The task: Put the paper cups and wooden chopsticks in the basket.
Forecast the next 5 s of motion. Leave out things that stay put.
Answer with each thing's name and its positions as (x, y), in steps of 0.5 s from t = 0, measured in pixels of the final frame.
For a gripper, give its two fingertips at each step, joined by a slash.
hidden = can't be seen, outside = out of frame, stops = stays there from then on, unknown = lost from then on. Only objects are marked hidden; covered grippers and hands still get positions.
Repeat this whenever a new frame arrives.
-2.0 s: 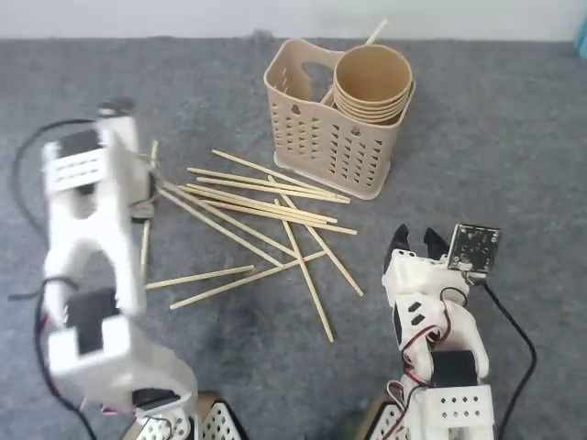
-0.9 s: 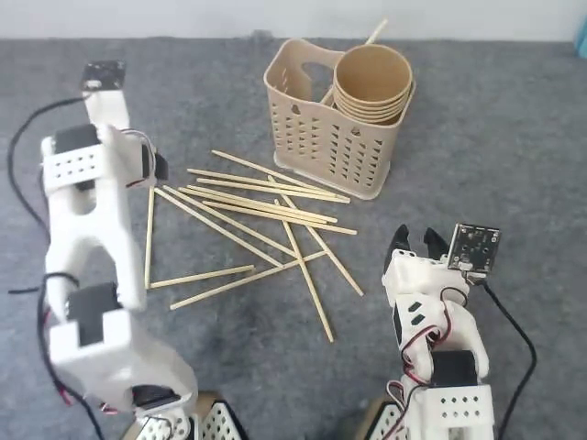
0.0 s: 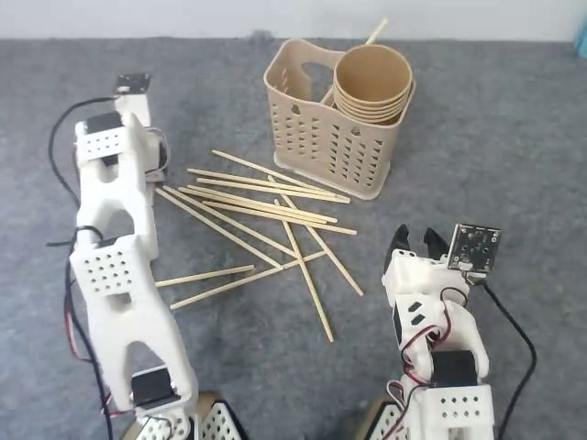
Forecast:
wooden chopstick: (143, 217) (115, 205) (89, 189) (120, 148) (178, 77) (256, 4) (272, 40) (292, 58) (297, 60) stops
left gripper: (136, 188)/(152, 186) (116, 161)/(124, 160) (88, 135)/(96, 133) (110, 98)/(119, 95) (162, 44)/(172, 42) outside (252, 8)/(263, 7) (206, 47)/(251, 48) (157, 146)/(202, 137) (119, 235)/(155, 217) (118, 236)/(153, 217)
right gripper: (404, 225)/(428, 228) (404, 225)/(428, 228) (404, 225)/(428, 228) (404, 225)/(428, 228) (404, 225)/(428, 228) (404, 225)/(428, 228) (404, 225)/(428, 228) (404, 225)/(428, 228) (379, 248)/(403, 247) (348, 270)/(371, 264) (318, 260)/(339, 252)

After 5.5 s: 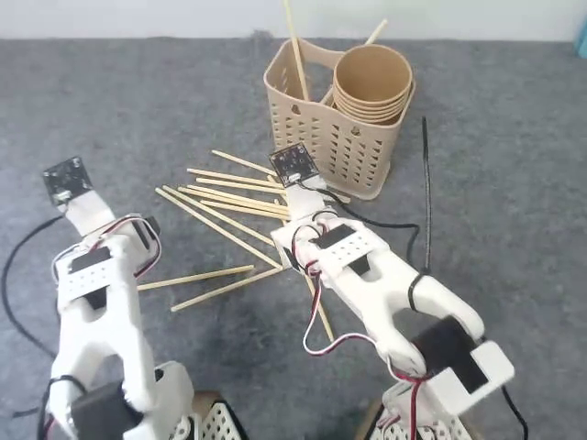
wooden chopstick: (304, 270) (309, 284) (317, 305) (290, 178) (285, 125) (288, 100) (291, 79) (296, 71) (299, 66) stops
wooden chopstick: (218, 228) (218, 228) (218, 228) (218, 228) (218, 228) (218, 228) (218, 228) (218, 228) (218, 228) (218, 230) (216, 240)
left gripper: (117, 236)/(151, 218) (117, 236)/(151, 218) (117, 236)/(151, 218) (116, 237)/(150, 219) (116, 237)/(150, 219) (116, 237)/(150, 219) (118, 235)/(152, 217) (130, 225)/(162, 209) (141, 209)/(170, 195) (151, 197)/(171, 187) (161, 182)/(170, 177)
right gripper: (287, 249)/(307, 240) (288, 259)/(298, 254) (286, 278)/(294, 273) (269, 142)/(280, 137) (278, 78)/(290, 72) (294, 41)/(308, 35) (314, 36)/(329, 31) (352, 163)/(363, 159) (373, 246)/(382, 245) (371, 258)/(380, 256) (373, 257)/(382, 256)

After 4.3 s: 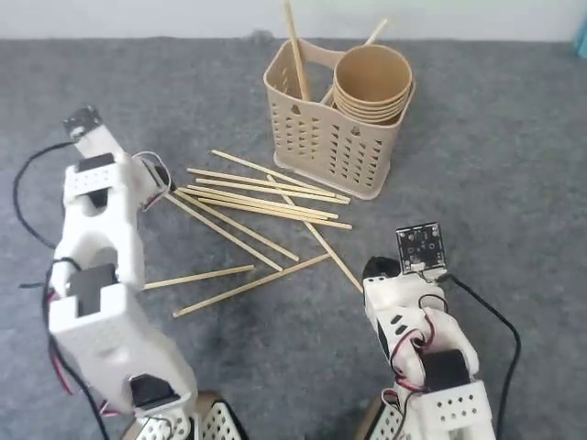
wooden chopstick: (232, 223) (233, 225) (214, 205) (195, 186) (199, 80) (233, 25) (267, 34) (278, 67) (276, 79) stops
wooden chopstick: (218, 228) (217, 233) (214, 251) (210, 269) stops
left gripper: (145, 194)/(172, 181) (160, 200)/(169, 194) (162, 156)/(172, 151) (165, 111)/(175, 108) (179, 17)/(191, 13) outside (266, 2)/(286, 0) (201, 30)/(245, 26) (139, 153)/(183, 142) (145, 224)/(176, 210) (161, 225)/(186, 213)
right gripper: (371, 258)/(379, 257) (372, 258)/(381, 256) (375, 257)/(383, 255) (377, 256)/(386, 255) (379, 256)/(387, 255) (379, 256)/(387, 255) (378, 255)/(387, 254) (378, 254)/(386, 253) (373, 263)/(382, 261) (363, 263)/(372, 259) (360, 266)/(369, 263)

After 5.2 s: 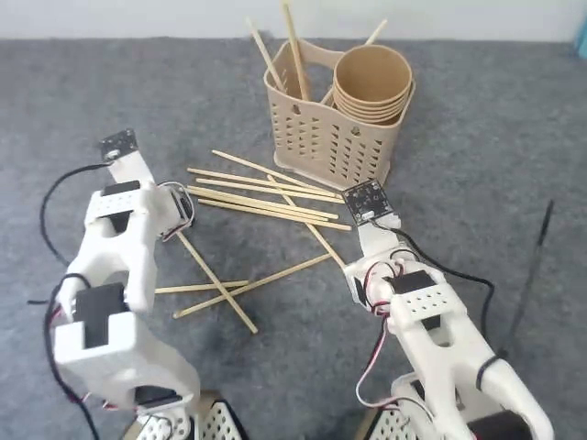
wooden chopstick: (209, 272) (205, 274) (199, 271) (192, 267) (191, 263) (191, 262) (191, 262) (191, 262) (190, 259) stops
wooden chopstick: (316, 235) (316, 235) (316, 235) (315, 235) (315, 234) (326, 280) (319, 264) (294, 125) (320, 40) (319, 60) (308, 63)
wooden chopstick: (274, 214) (274, 214) (274, 214) (273, 213) (273, 212) (276, 234) (277, 239) stops
left gripper: (163, 225)/(186, 214) (173, 224)/(182, 219) (168, 217)/(176, 212) (161, 210)/(170, 205) (159, 208)/(168, 204) stops
right gripper: (360, 271)/(370, 268) (360, 273)/(370, 269) (346, 255)/(359, 250) (321, 238)/(338, 232) (313, 235)/(324, 230) (310, 274)/(318, 268) (316, 268)/(324, 262) (289, 131)/(300, 128) (312, 19)/(321, 19) (318, 18)/(334, 15) (344, 61)/(362, 59)

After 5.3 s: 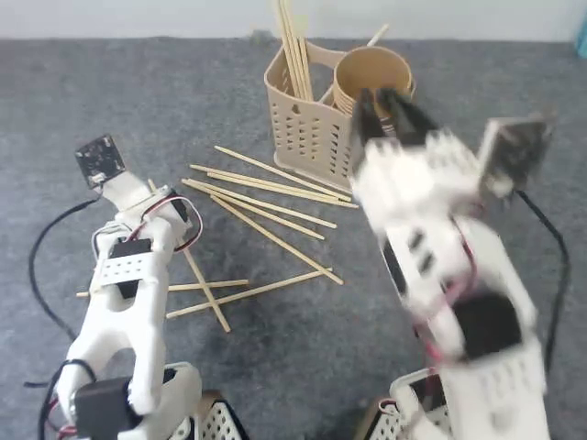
wooden chopstick: (189, 257) (184, 216) (208, 155) (249, 80) (285, 44) (301, 57) stops
left gripper: (157, 204)/(166, 200) (149, 163)/(159, 157) (175, 108)/(185, 102) (223, 43)/(233, 38) (249, 2)/(280, 0) (209, 56)/(264, 50) (139, 186)/(177, 175) (157, 256)/(180, 275) (174, 273)/(194, 293) (184, 276)/(202, 296) (190, 274)/(200, 286)
right gripper: (364, 89)/(382, 88) (382, 207)/(394, 204) (389, 254)/(397, 250) (388, 253)/(396, 250) (388, 253)/(395, 250) (388, 254)/(395, 251) stops

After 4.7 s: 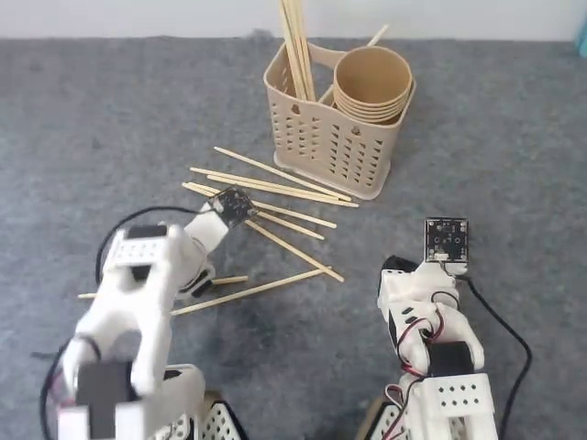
wooden chopstick: (163, 288) (168, 296) (139, 284) (120, 252) (108, 253) (96, 254) stops
wooden chopstick: (249, 291) (249, 291) (249, 291) (249, 291) (249, 290) (250, 288) (263, 238) (282, 148) (296, 62) (297, 54) (289, 59)
left gripper: (185, 273)/(202, 292) (193, 274)/(198, 281) (149, 253)/(158, 257) (94, 217)/(105, 213) (80, 224)/(89, 219) (65, 231)/(72, 225) stops
right gripper: (387, 258)/(394, 256) (387, 258)/(394, 256) (380, 284)/(388, 280) (327, 277)/(340, 260) (293, 284)/(302, 270) (259, 291)/(264, 280) (256, 234)/(264, 226) (269, 136)/(280, 131) (287, 42)/(299, 42) (295, 28)/(316, 24) (319, 31)/(356, 23)

